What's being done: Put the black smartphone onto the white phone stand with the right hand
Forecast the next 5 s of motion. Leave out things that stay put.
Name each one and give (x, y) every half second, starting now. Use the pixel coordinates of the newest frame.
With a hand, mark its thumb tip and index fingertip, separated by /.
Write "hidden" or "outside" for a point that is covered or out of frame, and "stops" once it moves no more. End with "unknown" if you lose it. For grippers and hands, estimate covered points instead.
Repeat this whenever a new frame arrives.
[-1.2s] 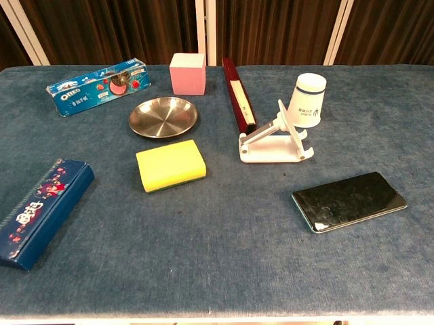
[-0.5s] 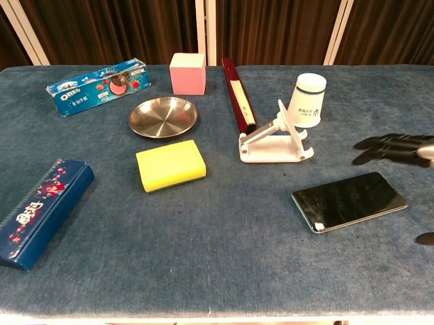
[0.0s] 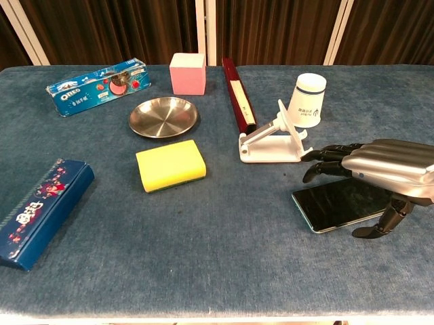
black smartphone: (349, 201) (348, 200) (349, 199) (341, 194) (332, 159) (333, 88) (307, 77) (292, 91) (287, 99) (288, 105) (288, 109)
right robot hand: (353, 234)/(304, 181) (340, 228)/(297, 188) (338, 226)/(299, 184) (331, 219)/(291, 174) (327, 185)/(286, 130) (328, 97)/(308, 42) (298, 76)/(291, 32) (283, 88)/(275, 49) (278, 96)/(269, 58) (279, 106)/(271, 63) (282, 111)/(274, 57)

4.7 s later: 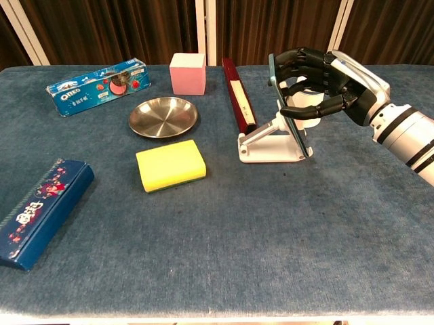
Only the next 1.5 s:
right robot hand: (280, 111)/(273, 65) (283, 111)/(276, 52) (309, 112)/(302, 34) (345, 112)/(338, 20)

